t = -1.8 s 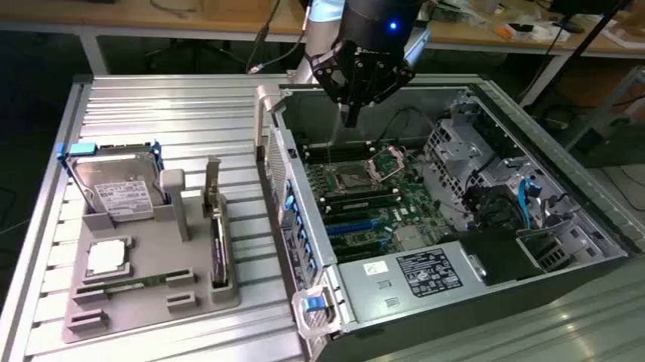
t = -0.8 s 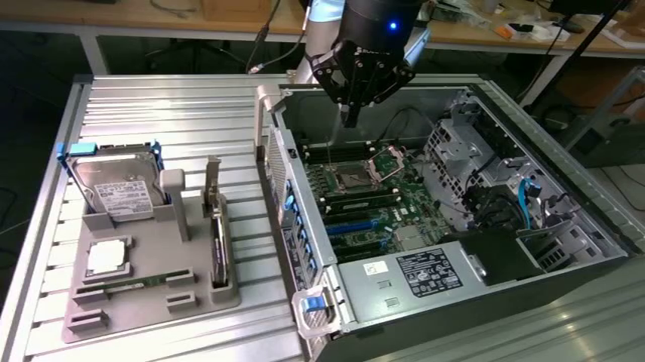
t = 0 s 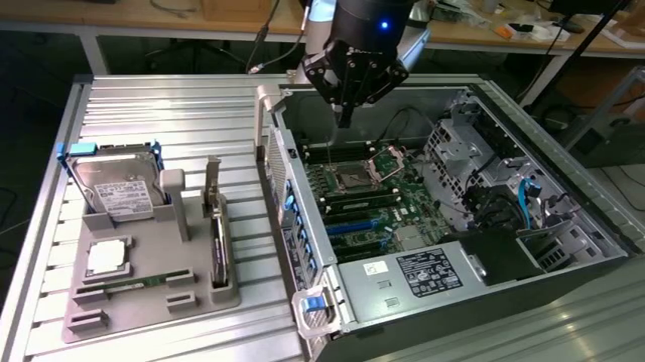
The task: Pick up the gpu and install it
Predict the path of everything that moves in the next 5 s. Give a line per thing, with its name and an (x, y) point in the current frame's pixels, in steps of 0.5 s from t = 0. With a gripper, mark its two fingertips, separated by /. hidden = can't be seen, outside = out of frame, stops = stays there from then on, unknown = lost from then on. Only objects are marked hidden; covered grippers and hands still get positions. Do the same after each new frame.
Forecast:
gripper: (341, 122)/(341, 122) (337, 122)/(337, 122) (332, 122)/(332, 122) (327, 123)/(326, 123) (323, 124)/(322, 124) (319, 127)/(319, 127) (313, 129)/(313, 129) (306, 131)/(306, 131) (298, 135)/(297, 135) (292, 138)/(292, 138) (285, 141)/(285, 141)

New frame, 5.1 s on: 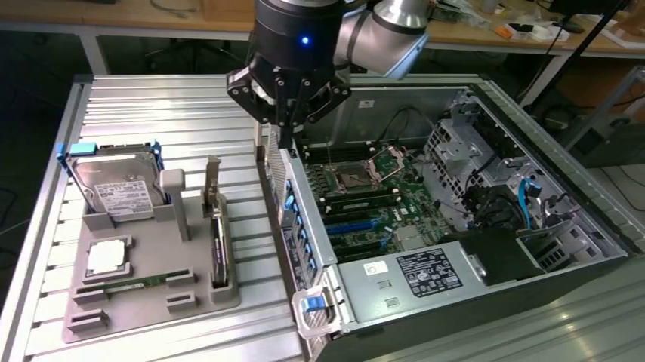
gripper: (284, 141)/(283, 141) (277, 145)/(276, 145) (269, 148)/(269, 148) (261, 152)/(261, 152) (252, 155)/(251, 155) (239, 156)/(238, 156) (225, 157)/(224, 157) (215, 158)/(214, 158) stops

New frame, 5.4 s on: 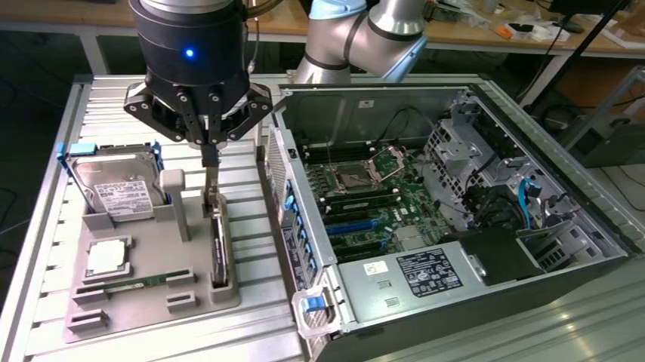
gripper: (210, 159)/(210, 159) (220, 158)/(200, 159) (228, 157)/(191, 158) (233, 156)/(185, 158) stops

